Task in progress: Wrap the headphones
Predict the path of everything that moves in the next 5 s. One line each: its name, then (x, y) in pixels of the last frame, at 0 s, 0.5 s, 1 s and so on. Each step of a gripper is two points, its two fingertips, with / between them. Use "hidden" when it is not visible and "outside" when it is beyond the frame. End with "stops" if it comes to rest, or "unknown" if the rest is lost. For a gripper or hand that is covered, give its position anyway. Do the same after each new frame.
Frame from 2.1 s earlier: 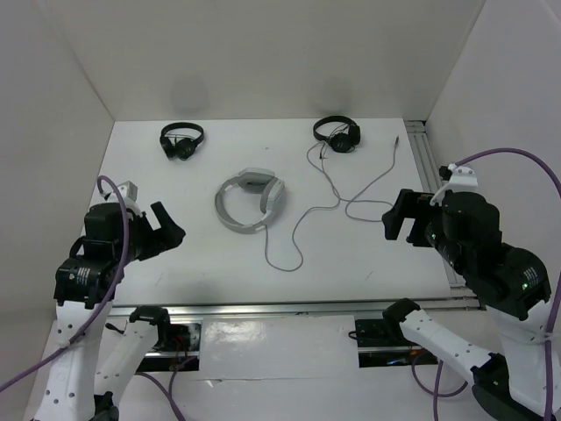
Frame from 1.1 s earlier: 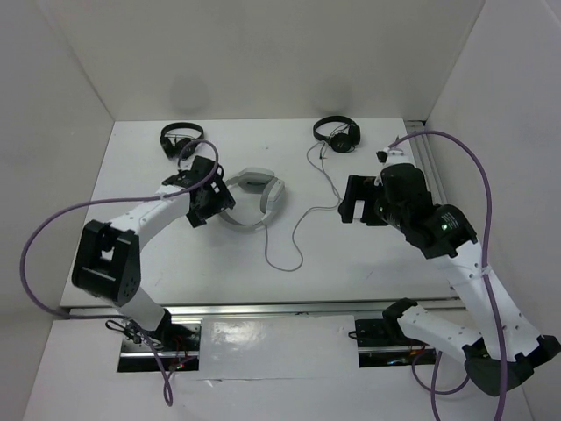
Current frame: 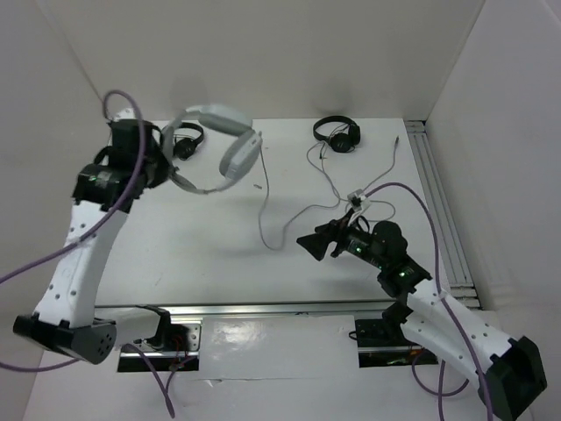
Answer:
white headphones with grey cable: (214, 147) (220, 153) (225, 162) (227, 165) (218, 152) (200, 131) (198, 137) (202, 131) (212, 127) (213, 148) (217, 160)
robot's left gripper: (172, 168)/(173, 168) (177, 167)/(177, 167) (183, 176)/(183, 176) (186, 179)/(186, 179) (203, 177)/(203, 177) (174, 168)/(174, 167) (178, 179)/(178, 179) (193, 177)/(193, 177) (198, 166)/(198, 166) (184, 179)/(184, 178) (176, 185)/(176, 185)
robot's right gripper: (297, 238)/(314, 229) (251, 226)/(267, 203) (257, 204)/(273, 190) (263, 185)/(265, 183) (259, 186)/(259, 186) (229, 206)/(229, 206) (212, 222)/(212, 222) (229, 222)/(229, 222) (209, 221)/(209, 221) (195, 231)/(195, 231) (198, 241)/(198, 241)

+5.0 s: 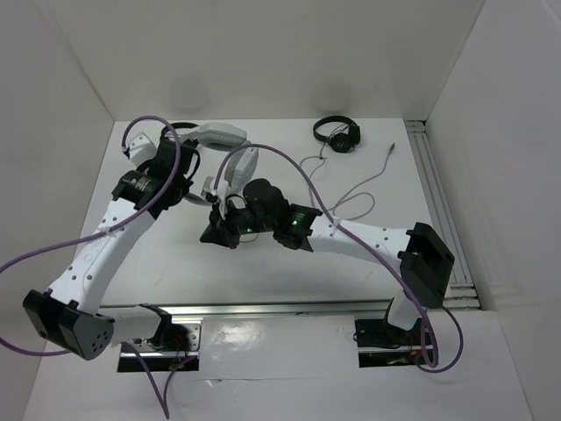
white headphones with grey cable: (217, 160) (221, 163) (229, 169) (250, 186) (267, 200) (283, 201) (276, 194) (267, 183) (267, 149) (241, 94) (222, 147)
robot's left gripper: (176, 186)/(176, 186) (181, 185)/(181, 185) (189, 188)/(189, 188) (214, 180)/(214, 180) (232, 188)/(232, 189) (244, 181)/(244, 181) (234, 169)/(234, 169) (209, 162)/(209, 162) (227, 153)/(227, 153) (185, 93)/(185, 93) (181, 150)/(181, 150)
robot's right gripper: (199, 242)/(199, 241) (199, 245)/(199, 240) (219, 214)/(219, 214) (255, 155)/(255, 155) (309, 119)/(309, 119) (322, 118)/(322, 118) (295, 127)/(295, 127) (266, 135)/(266, 135) (242, 161)/(243, 161) (240, 216)/(240, 216) (231, 247)/(231, 247)

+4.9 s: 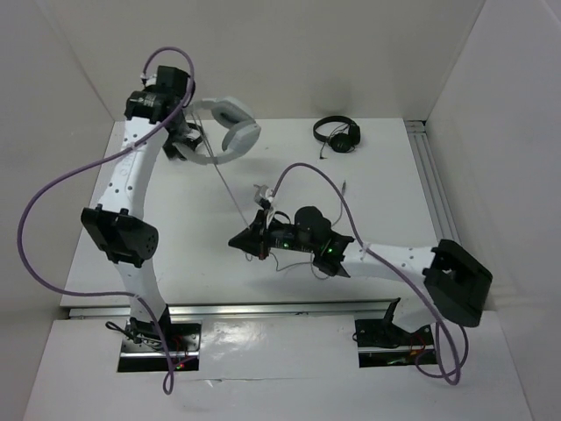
white headphones with grey cable: (219, 131) (228, 188) (283, 198) (296, 204) (299, 211) (286, 207) (278, 201) (244, 148) (236, 149) (227, 153) (226, 163)
robot's left gripper: (174, 139)/(174, 139) (193, 188)/(193, 188) (234, 197)/(234, 197) (245, 201)/(245, 201) (257, 199)/(257, 199) (238, 181)/(238, 181) (233, 177)/(233, 177) (189, 137)/(189, 137) (189, 151)/(190, 151) (184, 163)/(184, 163) (184, 175)/(184, 175)
robot's right gripper: (228, 243)/(228, 243) (271, 204)/(271, 204) (321, 152)/(321, 152) (313, 144)/(313, 144) (296, 151)/(296, 151) (280, 147)/(280, 147) (239, 166)/(239, 165) (248, 214)/(248, 214) (226, 260)/(226, 260) (212, 278)/(212, 278) (257, 209)/(257, 209)

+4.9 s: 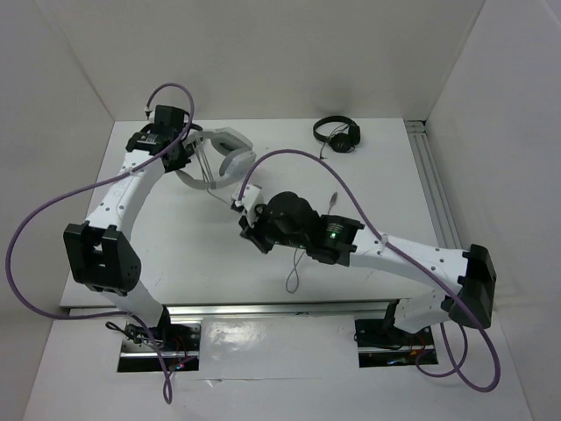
white headphones with grey cable: (217, 158) (259, 183) (285, 199) (299, 209) (300, 209) (293, 202) (271, 194) (244, 119) (224, 130) (249, 189) (289, 207)
robot's left gripper: (176, 166)/(177, 166) (224, 196)/(224, 196) (231, 192)/(231, 192) (250, 191)/(250, 191) (253, 188)/(253, 188) (247, 183)/(247, 183) (212, 160)/(213, 160) (182, 102)/(182, 102) (170, 133)/(170, 133) (198, 181)/(198, 181) (242, 201)/(242, 201)
robot's right gripper: (241, 234)/(241, 234) (303, 151)/(303, 151) (310, 140)/(310, 139) (311, 141)/(311, 141) (299, 147)/(299, 147) (288, 143)/(288, 143) (263, 153)/(265, 151) (249, 200)/(249, 200) (227, 259)/(227, 259) (252, 198)/(252, 198) (312, 157)/(312, 157)

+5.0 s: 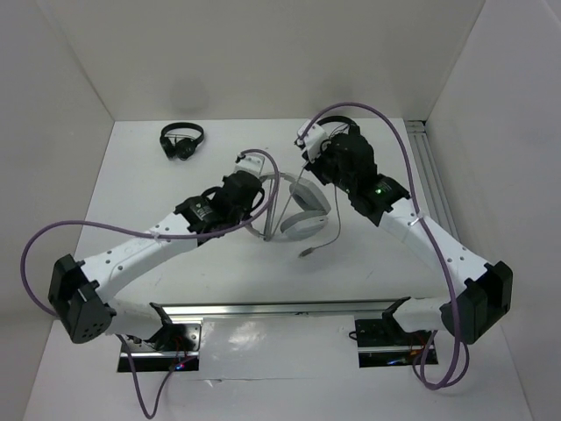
white headphones with grey cable: (289, 207) (296, 216) (296, 212) (291, 207) (285, 205) (268, 215) (269, 215) (268, 212) (263, 207) (255, 197) (250, 187)
robot's left gripper: (242, 201)/(242, 201) (257, 202)/(257, 202) (247, 195)/(247, 195) (244, 187)/(244, 187) (235, 170)/(235, 170) (218, 191)/(218, 191) (217, 196)/(217, 196) (213, 191)/(214, 191) (212, 191)/(212, 191) (199, 181)/(199, 181) (195, 173)/(195, 173)
robot's right gripper: (312, 157)/(313, 157) (305, 144)/(305, 144) (307, 143)/(307, 143) (290, 148)/(291, 148) (260, 153)/(262, 150) (262, 197)/(264, 194) (282, 174)/(290, 165) (251, 226)/(259, 208) (260, 215)/(278, 198) (258, 222)/(275, 203) (257, 229)/(257, 229)

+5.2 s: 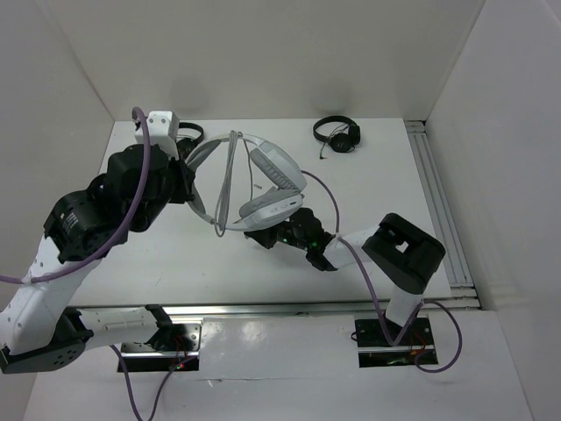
white headphones with grey cable: (247, 183) (249, 196) (251, 213) (257, 233) (264, 240) (270, 248) (259, 264) (273, 246) (325, 210) (346, 211) (352, 219)
robot's left gripper: (191, 171)/(192, 171) (173, 151)/(173, 151) (180, 181)/(181, 181) (222, 218)/(222, 218) (245, 226)/(246, 226) (237, 222)/(237, 222) (231, 237)/(231, 237) (241, 222)/(241, 222) (296, 194)/(296, 194) (311, 202)/(311, 202) (316, 216)/(317, 216)
robot's right gripper: (245, 231)/(246, 230) (233, 262)/(233, 260) (215, 274)/(215, 272) (260, 232)/(260, 230) (281, 215)/(281, 214) (294, 209)/(299, 198) (303, 200)/(311, 187) (314, 168)/(348, 151) (338, 172)/(377, 167) (342, 177)/(380, 172) (338, 181)/(376, 174)

